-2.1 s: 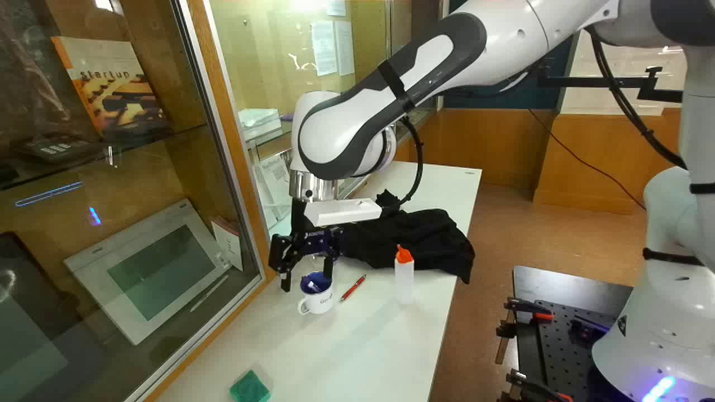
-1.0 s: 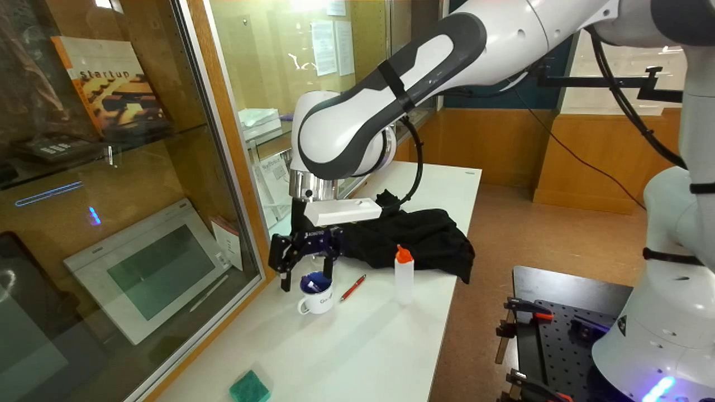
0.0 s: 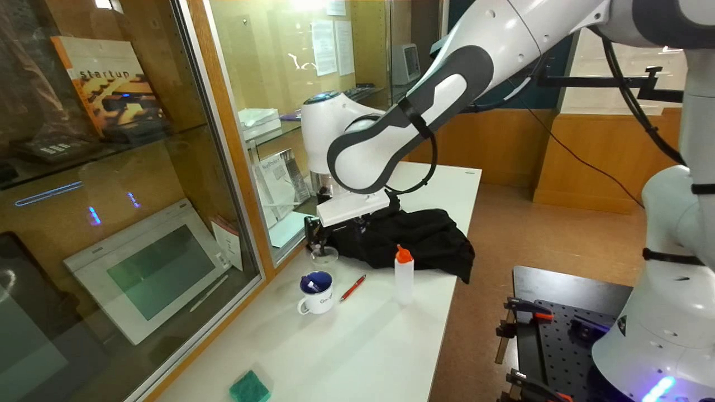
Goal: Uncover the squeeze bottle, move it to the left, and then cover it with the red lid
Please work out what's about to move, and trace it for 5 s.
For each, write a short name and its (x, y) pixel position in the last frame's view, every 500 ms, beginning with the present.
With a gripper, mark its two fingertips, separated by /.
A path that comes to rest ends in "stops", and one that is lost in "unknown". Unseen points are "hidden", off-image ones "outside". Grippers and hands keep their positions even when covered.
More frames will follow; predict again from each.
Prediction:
red nozzle lid: (403, 255) (403, 255) (403, 255) (403, 255) (403, 255) (403, 255) (403, 254) (403, 252) (401, 250) (389, 252) (361, 282)
gripper: (356, 240)/(322, 253) (395, 236)/(364, 251) (412, 240)/(381, 254) (411, 231)/(382, 246) (412, 238)/(383, 251) (415, 246)/(388, 258) (408, 251)/(398, 256) (404, 253)/(402, 254) (403, 248)/(401, 249) (393, 247)/(391, 247) (361, 280)/(359, 281)

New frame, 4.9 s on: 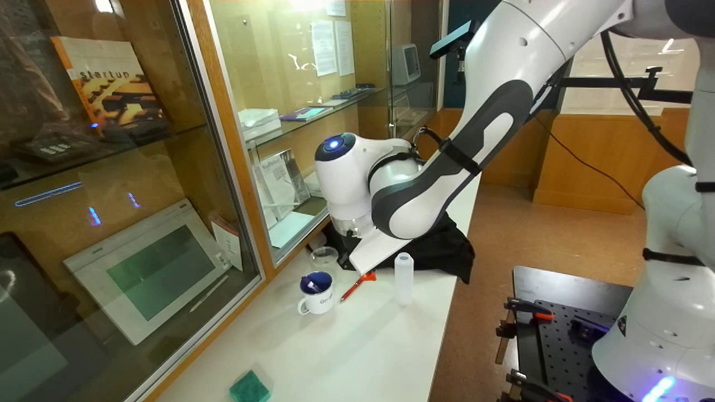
red nozzle lid: (368, 275) (345, 302) (346, 324) (363, 383) (363, 396) stops
gripper: (369, 269)/(368, 270) (348, 298)/(347, 300) (351, 317)/(350, 319) (368, 376)/(366, 378) (373, 373)/(358, 394) (372, 327)/(344, 354) (399, 278)/(369, 296) (412, 266)/(381, 276) (416, 262)/(385, 266) (422, 262)/(390, 265) (426, 256)/(395, 260)

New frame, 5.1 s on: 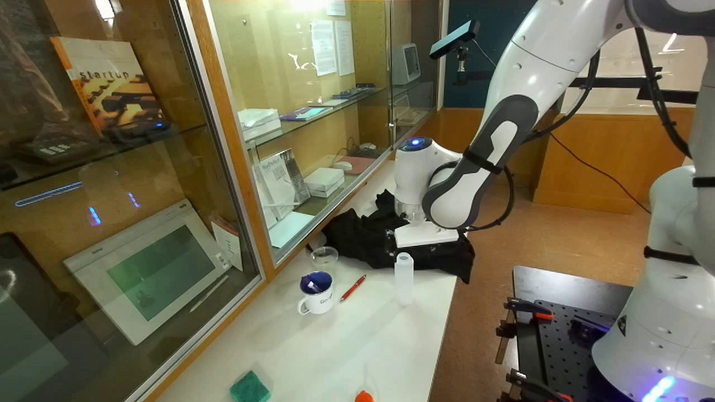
translucent squeeze bottle: (404, 279) (404, 279) (406, 279) (400, 284) (390, 290) (347, 307) (299, 327) (276, 367) (280, 372) stops
gripper: (426, 255)/(395, 259) (424, 252)/(394, 258) (423, 259)/(396, 265) (416, 263)/(399, 267) (402, 270)/(386, 275) (357, 275)/(340, 285) (306, 297)/(290, 314) (274, 338)/(261, 363) (277, 353)/(265, 379) (281, 355)/(270, 381) (286, 345)/(265, 388)

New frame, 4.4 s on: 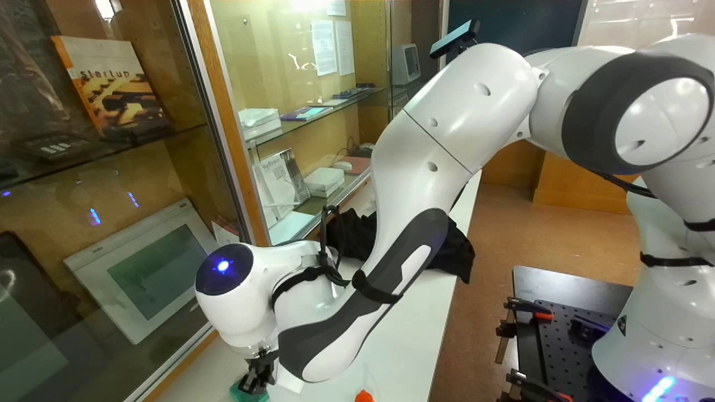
gripper: (281, 355)/(269, 380) (285, 348)/(267, 387) (283, 341)/(261, 385) (275, 333)/(250, 377) (286, 334)/(258, 378) (331, 342)/(308, 387) (356, 352)/(337, 394) (373, 366)/outside (377, 371)/outside (376, 385)/outside (370, 394)/(369, 396)

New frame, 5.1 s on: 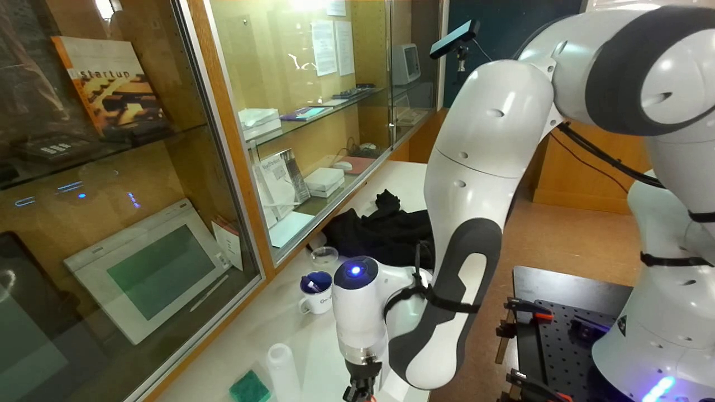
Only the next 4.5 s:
red nozzle lid: (365, 399) (342, 375) (319, 352) (300, 342) (285, 340) (277, 341) (276, 349) stops
gripper: (367, 393)/(366, 395) (339, 367)/(338, 369) (325, 340)/(323, 341) (302, 331)/(301, 333) (285, 329)/(284, 331) (282, 332)/(281, 334) (281, 342)/(280, 344) (277, 349)/(276, 351) (281, 336)/(266, 357) (277, 313)/(251, 348)

